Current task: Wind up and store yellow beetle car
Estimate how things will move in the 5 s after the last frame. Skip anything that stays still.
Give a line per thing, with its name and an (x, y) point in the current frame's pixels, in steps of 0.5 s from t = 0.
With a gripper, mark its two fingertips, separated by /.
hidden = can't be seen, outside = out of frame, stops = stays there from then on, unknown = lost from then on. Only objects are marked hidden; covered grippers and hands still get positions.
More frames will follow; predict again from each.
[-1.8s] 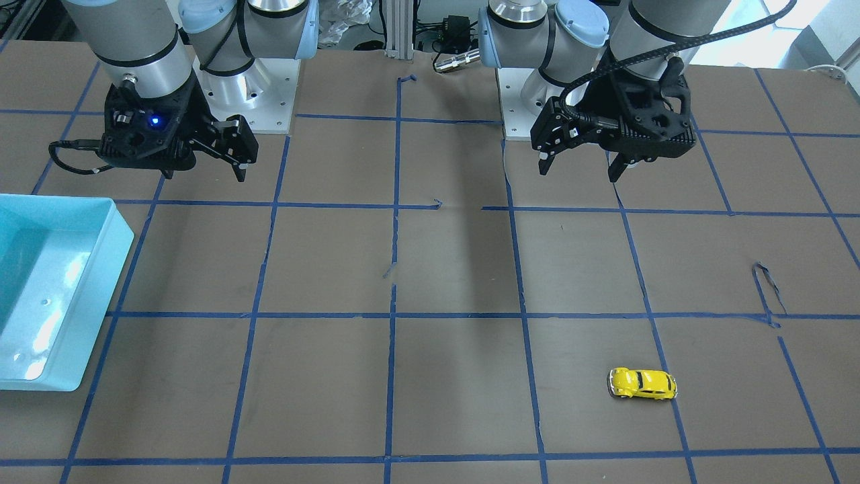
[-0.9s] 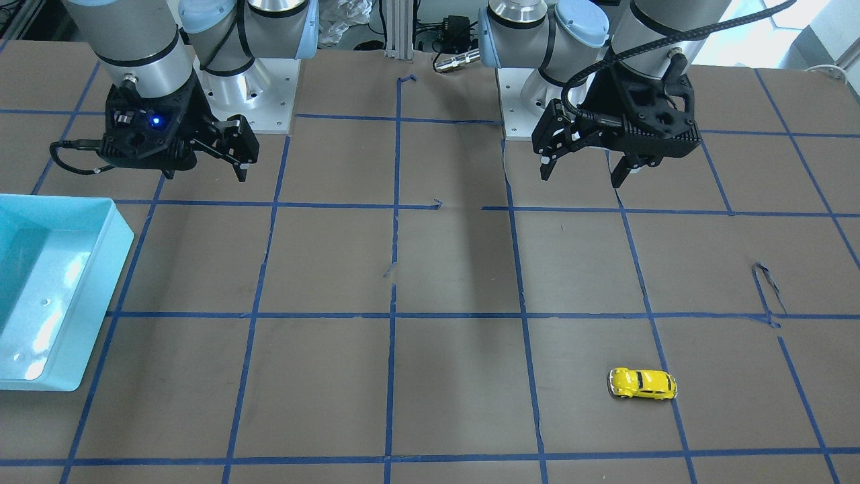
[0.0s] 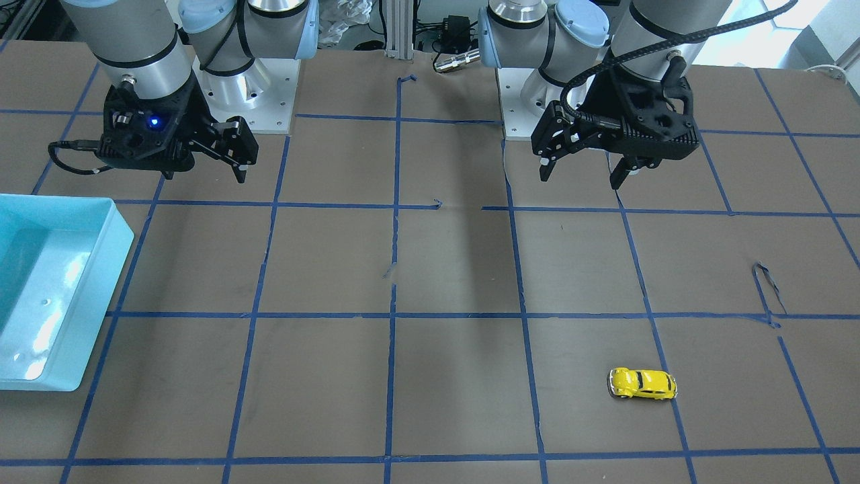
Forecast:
robot's left gripper: (609, 184)/(546, 176) (610, 184)/(546, 176) (610, 184)/(546, 176) (611, 184)/(547, 176) (614, 202)/(552, 194) (655, 287)/(597, 259) (653, 352)/(623, 303) (641, 386)/(630, 335) (645, 402)/(634, 351) stops

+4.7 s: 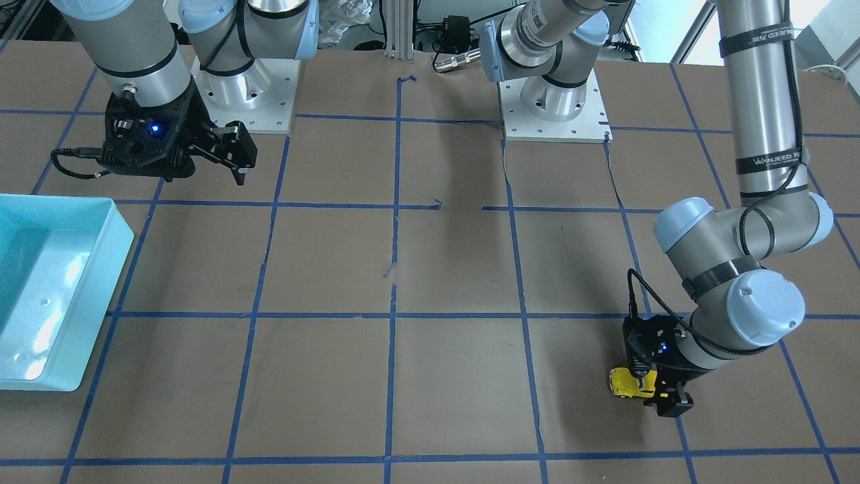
yellow beetle toy car: (642, 383) (642, 383) (642, 383) (645, 383) (653, 382) (664, 380) (675, 379) (684, 378) (689, 377) stops
robot's left gripper: (646, 400)/(637, 350) (646, 399)/(639, 353) (645, 393)/(641, 370) (645, 394)/(641, 371) (652, 393)/(648, 370) (668, 391)/(662, 368) (680, 388)/(673, 365) (688, 386)/(682, 364) (696, 386)/(689, 363) stops

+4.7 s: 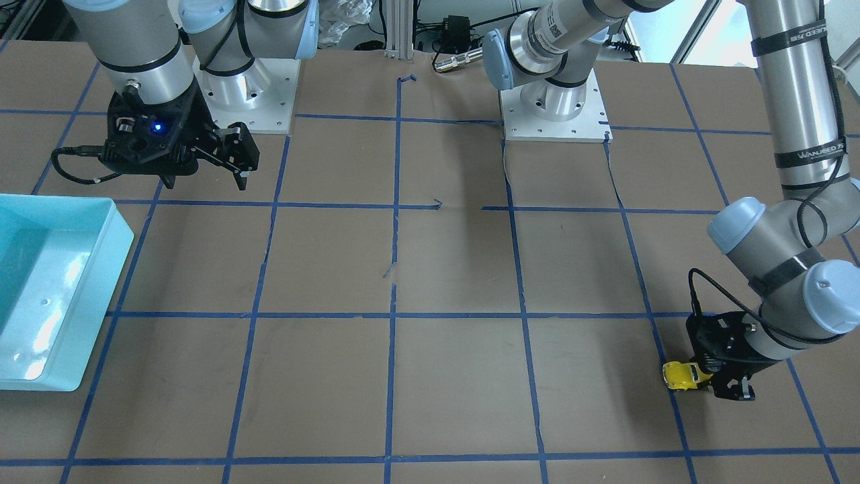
yellow beetle toy car: (696, 376) (693, 376) (690, 375) (608, 374) (497, 372) (387, 370) (278, 367) (219, 366) stops
robot's left gripper: (698, 385)/(691, 363) (699, 386)/(693, 363) (701, 387)/(693, 361) (710, 398)/(696, 349) (710, 398)/(696, 349) (713, 397)/(695, 348) (698, 366)/(665, 317) (671, 280)/(617, 243) (645, 195)/(581, 179) (602, 178)/(538, 171) (603, 177)/(539, 172)
robot's right gripper: (241, 185)/(175, 183) (241, 184)/(175, 183) (241, 183)/(176, 182) (240, 184)/(174, 183) (240, 183)/(174, 183) (239, 183)/(173, 183) (238, 184)/(172, 182) (241, 187)/(176, 186) (248, 230)/(185, 247) (244, 276)/(196, 316) (238, 299)/(200, 345)

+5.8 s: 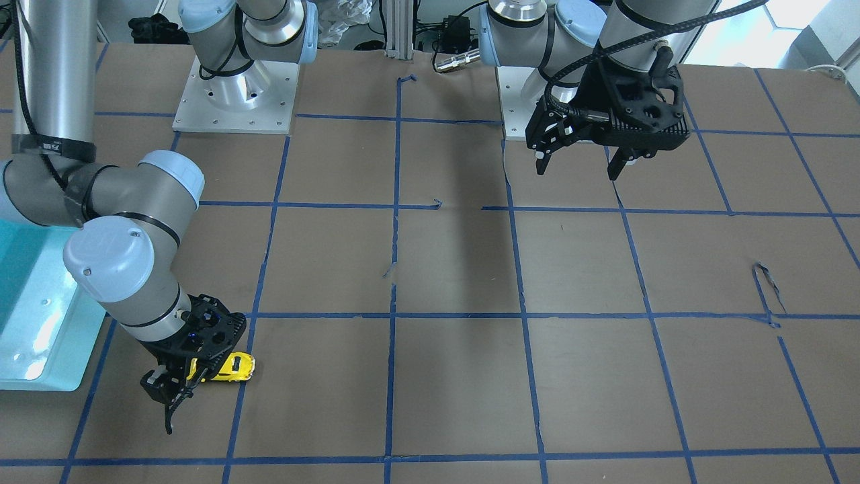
yellow beetle toy car: (219, 366) (219, 366) (219, 366) (217, 364) (212, 361) (194, 354) (109, 326) (31, 306) (11, 294) (24, 293) (34, 297)
robot's right gripper: (220, 340)/(188, 389) (230, 343)/(201, 392) (237, 339)/(210, 388) (241, 337)/(216, 383) (235, 345)/(219, 376) (209, 343)/(196, 368) (122, 315)/(101, 341) (12, 292)/outside (3, 284)/outside (31, 280)/(20, 305) (47, 279)/(38, 303)

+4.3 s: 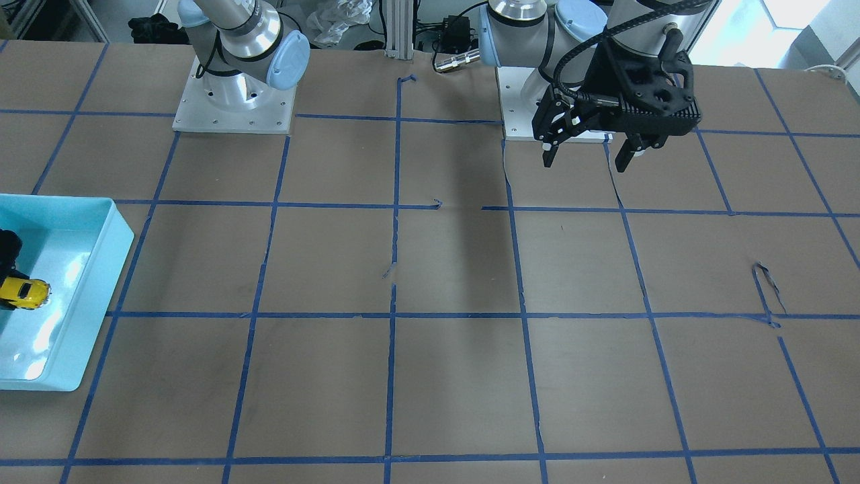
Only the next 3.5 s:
yellow beetle toy car: (19, 290) (29, 295) (39, 300) (47, 304) stops
robot's right gripper: (18, 281)/(6, 307) (41, 279)/(31, 304) (49, 279)/(40, 304) (46, 265)/(24, 313) (29, 234)/outside (50, 199)/outside (151, 194)/(83, 199) (226, 176)/(157, 177)

